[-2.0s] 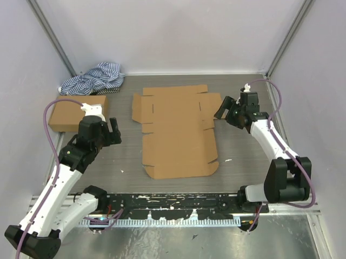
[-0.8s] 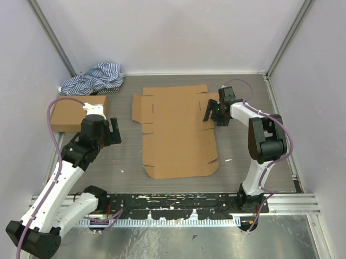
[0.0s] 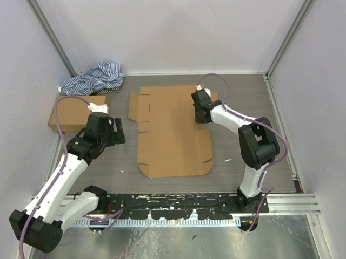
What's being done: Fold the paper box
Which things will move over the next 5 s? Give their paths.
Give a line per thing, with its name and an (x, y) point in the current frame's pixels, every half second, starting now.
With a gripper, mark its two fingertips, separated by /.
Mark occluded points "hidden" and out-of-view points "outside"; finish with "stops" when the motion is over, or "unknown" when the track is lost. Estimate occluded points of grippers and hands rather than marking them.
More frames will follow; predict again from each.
flat brown cardboard box blank: (173, 130) (175, 138) (176, 143) (176, 144) (176, 144) (176, 145) (176, 145) (176, 146) (177, 148) stops
robot's left gripper: (106, 138)/(123, 135) (128, 142)/(141, 136) (133, 139)/(146, 134) (136, 138)/(148, 133) (138, 139)/(150, 135) (139, 143)/(150, 138) (143, 144)/(150, 140) (146, 140)/(151, 138) (149, 141)/(154, 139) (149, 144)/(154, 142) (151, 142)/(157, 141)
robot's right gripper: (201, 121)/(202, 121) (207, 125)/(208, 125) (208, 131)/(208, 131) (206, 132)/(207, 132) (207, 129)/(207, 129) (207, 129)/(207, 129) (207, 130)/(208, 130) (207, 132)/(207, 132) (203, 136)/(207, 136) (202, 136)/(217, 137) (205, 140)/(218, 143)

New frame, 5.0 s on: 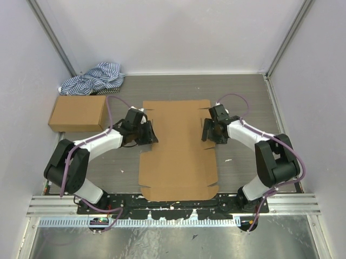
robot's left gripper: (152, 142)/(157, 141) (156, 140)/(161, 139) (159, 143)/(164, 142) (159, 143)/(164, 142) (142, 110)/(154, 106) (138, 100)/(148, 96) (140, 96)/(149, 92) (140, 96)/(149, 92) (140, 100)/(149, 96) (139, 101)/(148, 97) (135, 102)/(145, 98)
robot's right gripper: (204, 140)/(217, 142) (194, 141)/(204, 142) (188, 143)/(198, 143) (188, 141)/(199, 141) (195, 102)/(207, 104) (202, 97)/(211, 100) (201, 98)/(210, 101) (203, 103)/(205, 104) (203, 101)/(203, 101) (204, 97)/(204, 97) (204, 96)/(204, 96)

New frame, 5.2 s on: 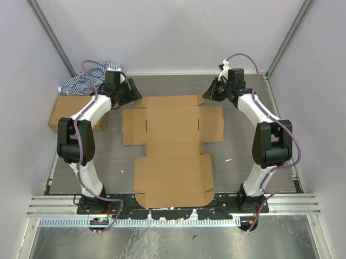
robot's left gripper: (131, 101)/(141, 96) (138, 100)/(145, 97) (142, 96)/(146, 94) (148, 103)/(151, 102) (151, 105)/(154, 103) (153, 107)/(156, 105) (152, 112)/(156, 110) (150, 112)/(153, 111) (143, 115)/(148, 114) (132, 103)/(139, 101) (131, 107)/(138, 106)
robot's right gripper: (204, 96)/(204, 96) (203, 96)/(203, 96) (203, 97)/(203, 97) (199, 101)/(200, 102) (187, 102)/(194, 103) (185, 107)/(194, 108) (185, 107)/(192, 108) (189, 108)/(190, 108) (190, 109)/(196, 108) (192, 102)/(202, 101) (190, 101)/(198, 100)

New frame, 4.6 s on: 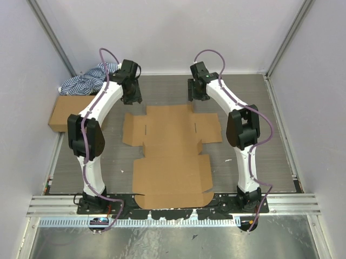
flat brown cardboard box blank: (172, 156) (172, 156) (172, 152) (170, 150) (167, 151) (168, 153) (172, 157) (174, 153) (176, 154) (179, 156) (181, 156)
robot's left gripper: (132, 104)/(138, 102) (130, 106)/(138, 105) (133, 105)/(141, 104) (137, 86)/(149, 86) (152, 93)/(160, 98) (155, 110)/(161, 114) (157, 121)/(157, 121) (154, 118)/(154, 118) (163, 119)/(163, 119) (167, 117)/(167, 117) (162, 114)/(162, 114)
robot's right gripper: (192, 101)/(201, 100) (190, 103)/(197, 102) (194, 106)/(194, 106) (191, 91)/(191, 91) (187, 101)/(187, 101) (187, 103)/(187, 103) (188, 104)/(191, 102) (212, 87)/(217, 87) (208, 93)/(211, 93) (203, 111)/(205, 111) (204, 110)/(206, 111)

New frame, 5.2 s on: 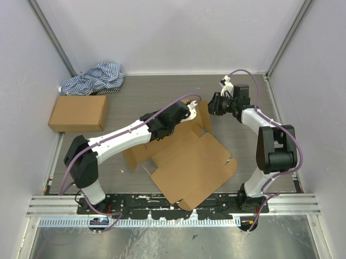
flat brown cardboard box blank: (182, 155) (183, 154) (184, 159) (186, 158) (187, 159) (187, 160) (188, 160) (188, 160) (187, 159) (182, 155) (174, 151)
robot's left gripper: (162, 114)/(162, 114) (167, 116)/(167, 116) (169, 124)/(169, 124) (168, 126)/(168, 126) (170, 129)/(170, 130) (169, 130)/(171, 136) (173, 132)/(176, 140) (172, 133)/(178, 143) (172, 133)/(179, 146) (165, 125)/(176, 137) (135, 110)/(150, 114)
robot's right gripper: (202, 110)/(204, 110) (200, 116)/(201, 116) (200, 128)/(203, 128) (201, 127)/(204, 127) (201, 125)/(204, 125) (201, 126)/(203, 125) (201, 126)/(203, 125) (200, 126)/(203, 125) (200, 126)/(203, 126) (198, 127)/(200, 126) (196, 122)/(199, 121)

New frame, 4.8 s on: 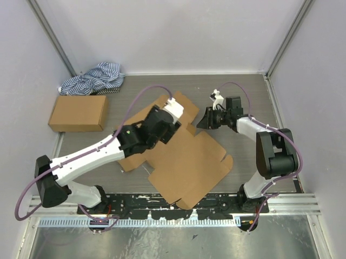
flat brown cardboard box blank: (175, 151) (172, 151) (172, 151) (173, 151) (173, 151) (175, 153) (178, 154) (182, 154) (185, 156) (187, 158) (188, 160)
robot's left gripper: (154, 119)/(167, 128) (123, 118)/(137, 117) (111, 133)/(123, 127) (113, 130)/(123, 125) (119, 128)/(119, 128) (132, 115)/(132, 115) (132, 118)/(132, 118) (142, 120)/(142, 120) (146, 123)/(146, 123) (147, 132)/(147, 132) (150, 140)/(150, 140)
robot's right gripper: (197, 126)/(200, 126) (189, 97)/(195, 96) (193, 113)/(200, 112) (196, 111)/(203, 111) (198, 113)/(205, 112) (218, 107)/(224, 109) (221, 102)/(226, 104) (212, 110)/(215, 111) (215, 114)/(219, 115) (215, 123)/(219, 125) (214, 121)/(218, 122)

